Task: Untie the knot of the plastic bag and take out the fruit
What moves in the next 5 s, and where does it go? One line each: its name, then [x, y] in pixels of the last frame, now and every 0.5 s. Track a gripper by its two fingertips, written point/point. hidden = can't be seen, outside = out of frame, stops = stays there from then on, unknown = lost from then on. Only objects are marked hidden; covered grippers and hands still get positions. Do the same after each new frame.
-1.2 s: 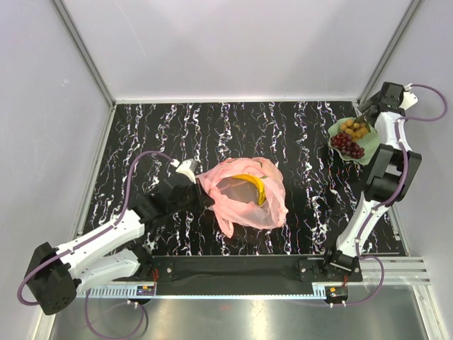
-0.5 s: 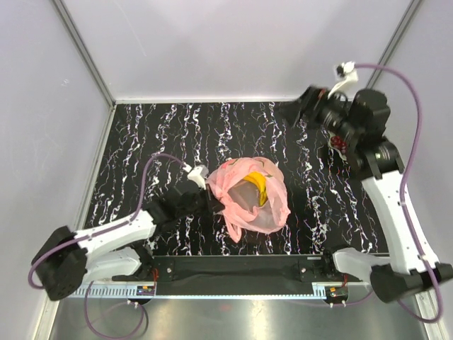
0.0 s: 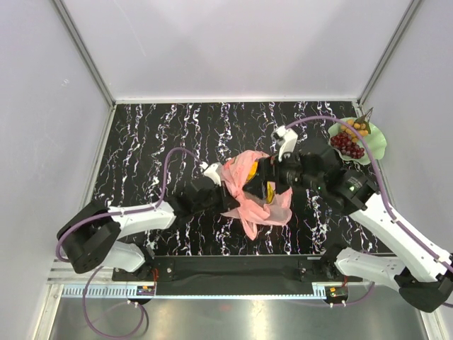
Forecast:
pink plastic bag: [255, 191] [262, 184] [267, 183] [270, 181] [268, 180] [263, 177] [260, 169] [253, 170] [255, 164] [259, 162] [260, 168]
yellow banana bunch: [260, 177] [265, 172] [266, 171] [267, 171] [269, 170] [269, 169] [265, 170] [258, 176] [260, 172] [262, 165] [252, 167]
robot's left gripper: [239, 204]/[239, 204] [249, 196]/[249, 196] [249, 196]/[249, 196] [248, 196]/[248, 196] [249, 205]/[249, 205] [252, 209]/[252, 209] [253, 193]/[253, 193] [226, 171]/[226, 171] [224, 164]/[224, 164] [230, 163]/[230, 163] [231, 157]/[231, 157]
robot's right gripper: [244, 187]/[262, 177] [248, 196]/[271, 189] [268, 193]/[277, 192] [273, 186]/[292, 185] [273, 179]/[289, 179] [273, 175]/[275, 175] [262, 173]/[264, 173] [268, 190]/[271, 190] [283, 187]/[286, 186] [287, 179]/[290, 179] [266, 188]/[268, 188]

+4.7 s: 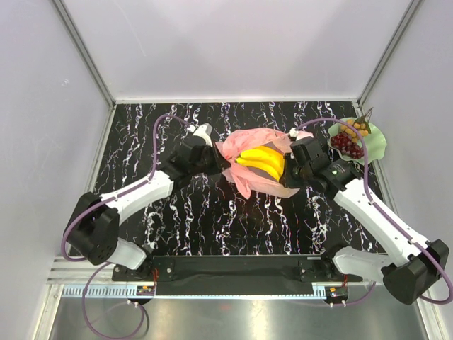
pink plastic bag: [260, 162] [259, 173] [260, 190] [243, 184] [236, 186] [234, 189] [235, 188] [234, 186] [231, 182] [232, 175] [232, 170]
yellow banana bunch: [263, 161] [244, 170] [253, 141] [301, 91] [363, 105] [366, 125] [366, 129] [369, 135] stops
robot's left gripper: [229, 164]/[229, 164] [229, 161]/[229, 161] [226, 188]/[226, 188] [205, 184]/[205, 184] [197, 194]/[197, 194] [198, 191]/[198, 191] [198, 191]/[198, 191] [198, 191]/[198, 191] [196, 190]/[196, 190] [192, 180]/[211, 178] [178, 176]/[196, 179]
robot's right gripper: [283, 181]/[286, 181] [261, 187]/[263, 186] [265, 158]/[267, 157] [317, 109]/[320, 110] [355, 130]/[356, 132] [349, 140]/[349, 143] [350, 135]/[349, 149] [351, 126]/[351, 149] [327, 112]/[336, 124] [297, 170]/[308, 166] [300, 181]/[313, 173]

